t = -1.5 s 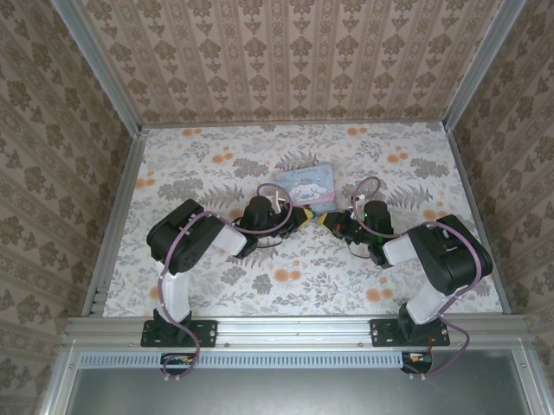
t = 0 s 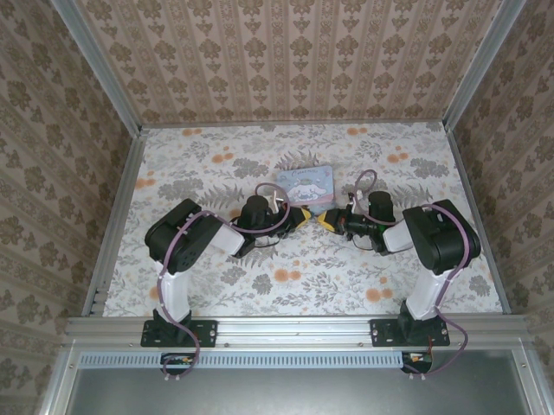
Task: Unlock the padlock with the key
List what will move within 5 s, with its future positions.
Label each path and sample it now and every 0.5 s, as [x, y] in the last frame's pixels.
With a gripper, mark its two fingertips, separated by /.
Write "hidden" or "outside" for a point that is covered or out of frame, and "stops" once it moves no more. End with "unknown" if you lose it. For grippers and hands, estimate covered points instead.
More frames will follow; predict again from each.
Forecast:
robot's right gripper: [318, 218]/[318, 218] [318, 216]/[319, 217] [317, 214]/[317, 215] [316, 213]/[316, 214] [314, 213]/[315, 217] [321, 217]/[325, 227] [319, 230]/[329, 233] [315, 239]/[329, 235] [312, 237]/[325, 231] [312, 230]/[321, 226] [314, 229]/[314, 228]

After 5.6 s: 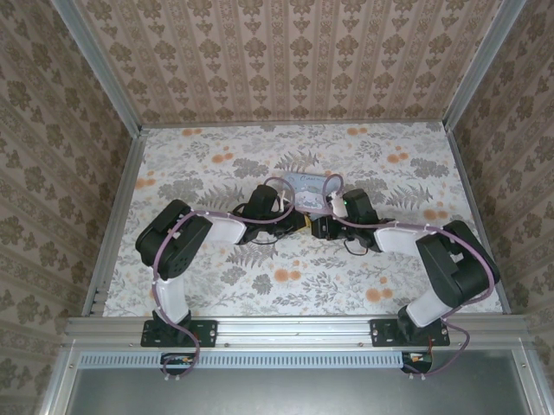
robot's left gripper: [308, 225]/[308, 225] [307, 224]/[307, 224] [307, 225]/[307, 225] [307, 224]/[307, 224] [307, 225]/[307, 225] [303, 224]/[303, 224] [303, 225]/[304, 224] [299, 232]/[309, 227] [285, 219]/[299, 211] [266, 200]/[287, 190] [261, 197]/[282, 187]
robot's right gripper: [311, 227]/[318, 227] [311, 233]/[320, 231] [311, 233]/[321, 229] [313, 229]/[316, 227] [313, 229]/[314, 229] [311, 225]/[311, 225] [308, 222]/[314, 224] [315, 215]/[323, 219] [319, 205]/[327, 209] [321, 218]/[329, 220] [312, 219]/[319, 220]

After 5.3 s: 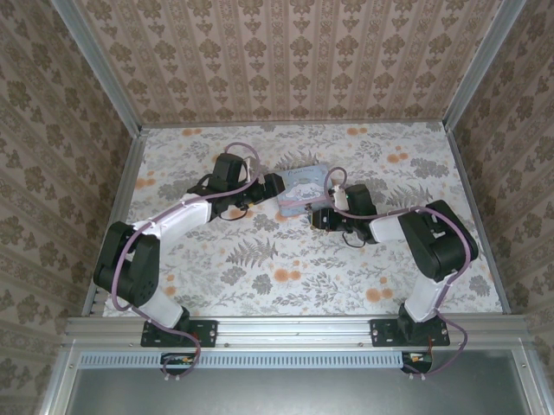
light blue cartoon tin box: [304, 190] [306, 188] [307, 190] [309, 190] [312, 188] [312, 188] [313, 186] [313, 184] [315, 182] [316, 180] [318, 179]
small teal padlock: [311, 217] [313, 216] [318, 216] [320, 214] [324, 211] [324, 207] [325, 204] [328, 201] [331, 197] [334, 192] [337, 192]
small silver keys on ring: [312, 226] [313, 226] [318, 227] [319, 225] [321, 222] [322, 218] [324, 214] [326, 213] [330, 206] [333, 200] [336, 201]
robot's left gripper: [261, 197]/[282, 187] [260, 197]/[282, 187] [272, 186]/[299, 185] [273, 196]/[302, 202] [278, 195]/[305, 201] [280, 195]/[306, 201] [282, 195]/[308, 201] [285, 195]/[309, 200] [288, 196]/[311, 201] [291, 195]/[312, 200] [294, 196]/[315, 200]
robot's right gripper: [311, 218]/[318, 218] [312, 217]/[313, 217] [318, 219]/[319, 219] [320, 218]/[321, 219] [324, 214]/[325, 214] [323, 210]/[324, 211] [326, 207]/[326, 208] [329, 205]/[329, 206] [333, 205]/[334, 206] [336, 195]/[336, 195] [338, 198]/[339, 199]

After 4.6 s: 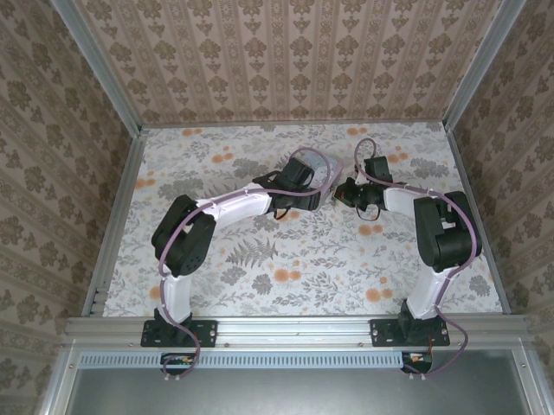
small teal padlock: [335, 191] [338, 192] [342, 185] [348, 184] [327, 214] [304, 238] [292, 254] stops
small silver keys on ring: [333, 199] [336, 201] [340, 194] [346, 193] [325, 223] [304, 250] [295, 268] stops
robot's left gripper: [291, 195]/[312, 200] [294, 196]/[315, 201] [287, 214]/[306, 220] [283, 218]/[303, 224] [275, 211]/[302, 218] [250, 204]/[280, 206] [225, 207]/[256, 205] [168, 197]/[201, 188] [146, 202]/[178, 194] [156, 201]/[187, 197] [161, 199]/[191, 195]
robot's right gripper: [336, 195]/[337, 196] [338, 198]/[339, 199] [345, 179]/[345, 180] [348, 191]/[348, 192] [330, 211]/[331, 212] [293, 257]/[294, 257] [307, 229]/[324, 239] [348, 180]/[373, 189] [384, 177]/[414, 187] [391, 190]/[421, 199] [378, 196]/[407, 199]

